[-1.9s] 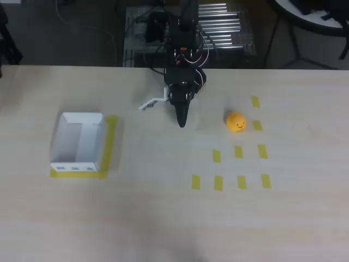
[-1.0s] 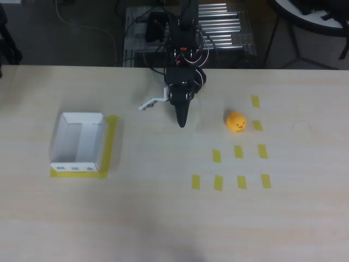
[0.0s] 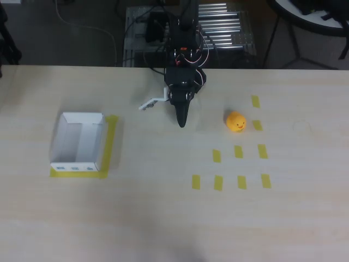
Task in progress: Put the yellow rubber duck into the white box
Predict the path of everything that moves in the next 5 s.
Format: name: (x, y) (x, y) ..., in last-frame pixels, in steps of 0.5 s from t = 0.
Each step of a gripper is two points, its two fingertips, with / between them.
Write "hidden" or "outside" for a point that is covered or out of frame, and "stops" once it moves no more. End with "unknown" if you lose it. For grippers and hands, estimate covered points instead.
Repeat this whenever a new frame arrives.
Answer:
yellow rubber duck: (236, 121) (236, 121) (236, 121) (236, 121) (236, 121) (236, 121) (236, 121) (236, 121) (234, 121) (217, 115) (195, 108)
gripper: (183, 128)/(183, 128) (183, 128)/(183, 128) (183, 124)/(183, 124) (204, 103)/(204, 103) (212, 104)/(229, 111) (220, 105)/(247, 113) (223, 115)/(249, 124) (223, 117)/(249, 126) (222, 119)/(246, 127) (227, 121)/(233, 124) (229, 122)/(234, 124)

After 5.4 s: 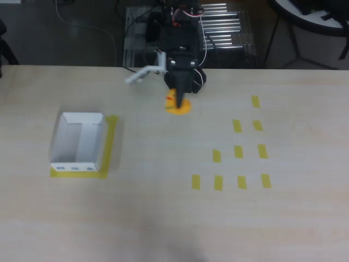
yellow rubber duck: (178, 103) (121, 117) (89, 126) (74, 132) (70, 141) (70, 146) (72, 147) (71, 154) stops
gripper: (177, 110)/(178, 111) (116, 123)/(113, 124) (88, 131)/(85, 134) (68, 129)/(64, 131) (68, 143)/(65, 145) (70, 147)/(67, 150) (72, 148)/(69, 153) (72, 148)/(67, 155) (71, 149)/(61, 162) (78, 141)/(77, 142) (155, 115)/(155, 115)

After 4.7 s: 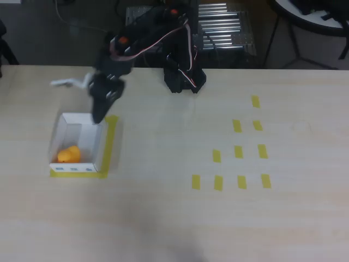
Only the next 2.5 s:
gripper: (93, 127)/(93, 127) (178, 123)/(178, 123) (188, 128)/(188, 128) stops

